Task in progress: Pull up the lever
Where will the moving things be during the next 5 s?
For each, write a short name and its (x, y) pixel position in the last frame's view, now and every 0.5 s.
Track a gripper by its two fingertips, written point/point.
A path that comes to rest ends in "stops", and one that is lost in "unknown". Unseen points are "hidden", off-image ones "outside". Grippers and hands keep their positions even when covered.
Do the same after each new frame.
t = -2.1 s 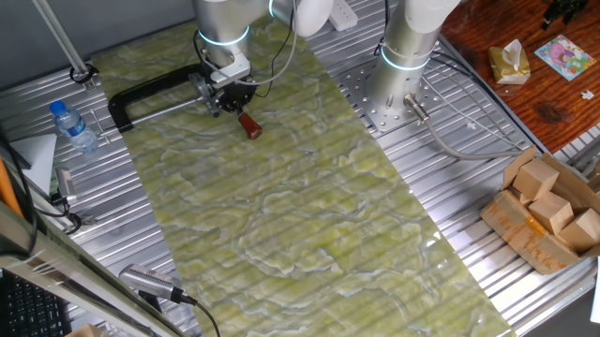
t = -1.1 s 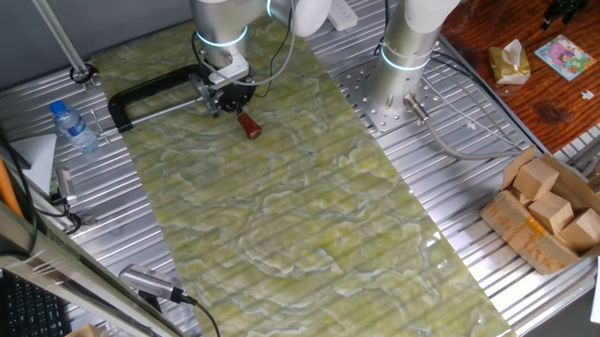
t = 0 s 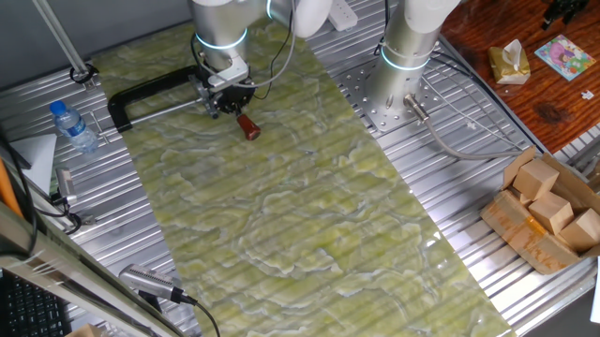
lever with wooden handle: (247, 124) (244, 117) (242, 110) (241, 105) (241, 102) (240, 99) (240, 97) stops
gripper: (243, 113)/(240, 114) (243, 110)/(240, 112) (241, 102)/(238, 104) (240, 99)/(237, 101) (239, 95)/(236, 97) (239, 93)/(236, 95) stops

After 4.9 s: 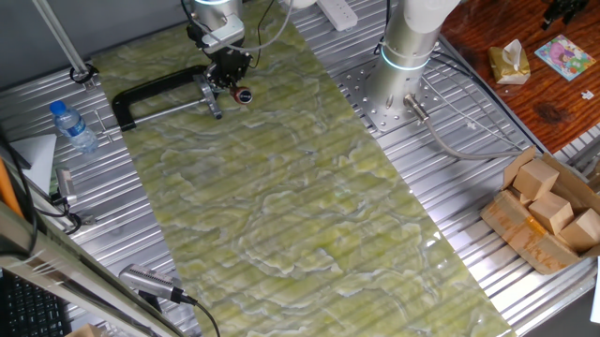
lever with wooden handle: (240, 94) (240, 94) (239, 93) (239, 93) (239, 90) (238, 87) (237, 81) stops
gripper: (237, 89)/(234, 91) (237, 89)/(234, 91) (237, 87)/(233, 89) (237, 87)/(234, 89) (236, 86)/(233, 88) (236, 83)/(233, 84) (234, 78)/(231, 80) (232, 70)/(230, 71) (230, 66)/(230, 66) (234, 60)/(234, 60) (239, 64)/(239, 64)

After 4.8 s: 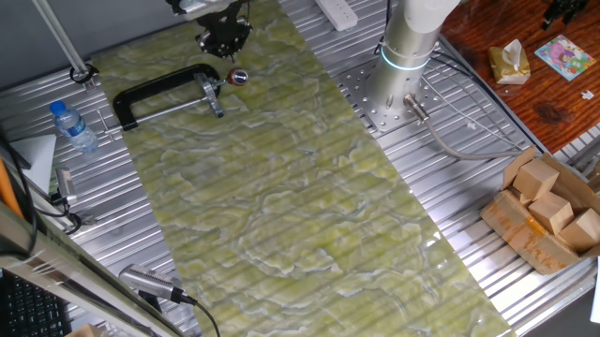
lever with wooden handle: (235, 78) (235, 78) (235, 78) (235, 78) (235, 76) (233, 72) (231, 66) (227, 59) (223, 55) (220, 51) (218, 49)
gripper: (236, 62)/(236, 62) (240, 74)/(240, 74) (243, 92)/(243, 92) (240, 99)/(240, 99) (243, 91)/(243, 91) (242, 88)/(242, 88) (241, 80)/(241, 80) (241, 70)/(241, 70) (237, 61)/(237, 61) (235, 55)/(235, 55) (235, 50)/(235, 50)

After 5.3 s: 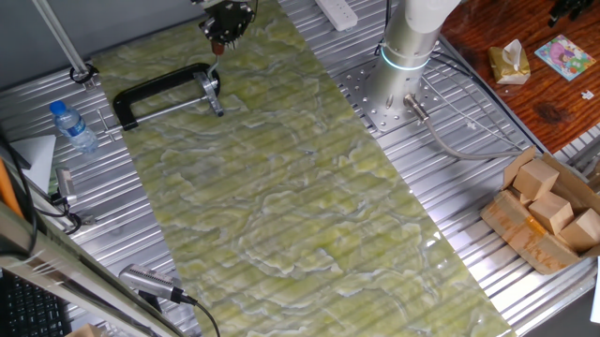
gripper: (235, 47)/(235, 47) (235, 45)/(235, 45) (233, 45)/(233, 45) (226, 48)/(226, 48) (226, 48)/(226, 48) (227, 48)/(227, 48) (227, 49)/(227, 49) (226, 48)/(226, 48) (227, 45)/(227, 45) (227, 45)/(227, 45) (225, 59)/(225, 59)

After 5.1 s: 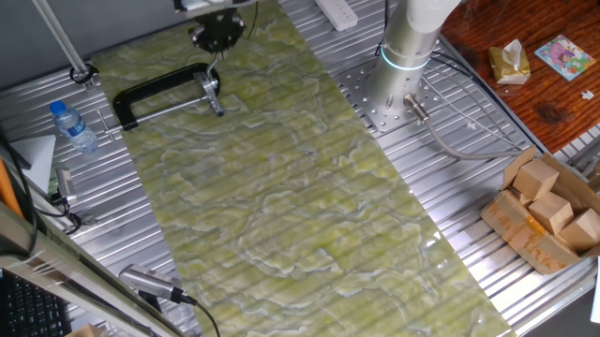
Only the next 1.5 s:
gripper: (225, 58)/(225, 58) (228, 77)/(228, 77) (230, 84)/(230, 84) (231, 84)/(231, 84)

